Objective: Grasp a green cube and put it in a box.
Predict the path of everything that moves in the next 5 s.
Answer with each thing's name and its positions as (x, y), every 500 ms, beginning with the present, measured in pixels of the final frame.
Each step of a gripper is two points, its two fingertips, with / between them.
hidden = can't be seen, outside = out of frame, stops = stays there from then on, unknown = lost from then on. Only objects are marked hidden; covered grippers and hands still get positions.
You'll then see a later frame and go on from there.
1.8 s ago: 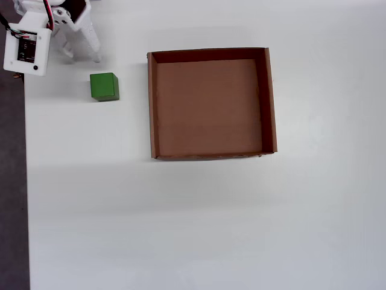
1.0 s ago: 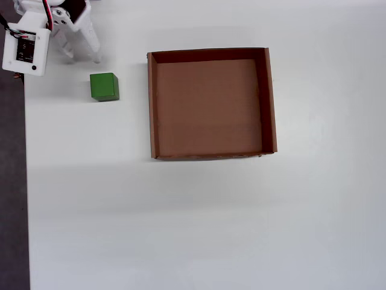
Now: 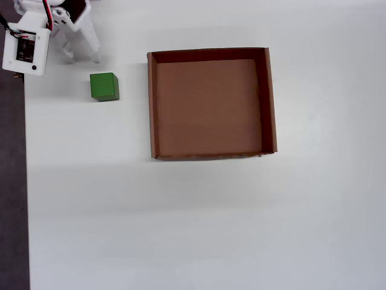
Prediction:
green cube: (104, 87) (104, 87) (104, 87) (104, 87) (104, 87) (104, 87) (104, 87) (104, 89) (102, 93) (100, 97) (114, 118)
white robot gripper: (99, 62)/(73, 57) (110, 59)/(81, 57) (113, 47)/(82, 46) (114, 71)/(80, 70) (117, 90)/(80, 90) (123, 88)/(88, 88) (122, 89)/(90, 89) (120, 91)/(90, 90) (117, 95)/(88, 94) (115, 99)/(87, 98) (131, 117)/(100, 118)

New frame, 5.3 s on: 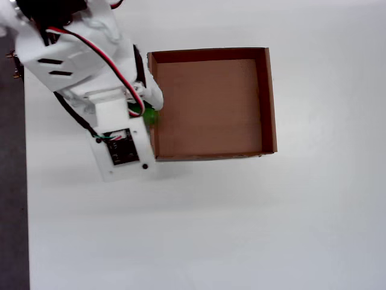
green cube: (142, 111) (192, 101) (194, 100) stops
white robot gripper: (160, 107)/(128, 114) (207, 100)/(179, 109) (211, 98)/(181, 108) (215, 96)/(183, 106) (195, 99)/(159, 107) (161, 107)/(119, 109) (128, 87)/(88, 87) (103, 66)/(79, 66) (95, 57)/(75, 56) (99, 62)/(75, 57) (102, 66)/(75, 58)

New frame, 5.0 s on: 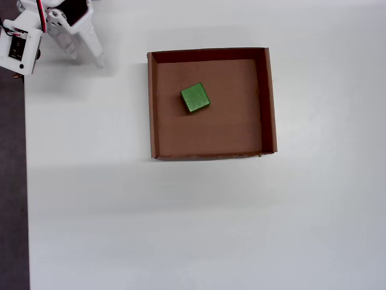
white robot gripper: (102, 66)/(75, 58) (102, 61)/(77, 56) (101, 55)/(78, 54) (102, 53)/(75, 52) stops

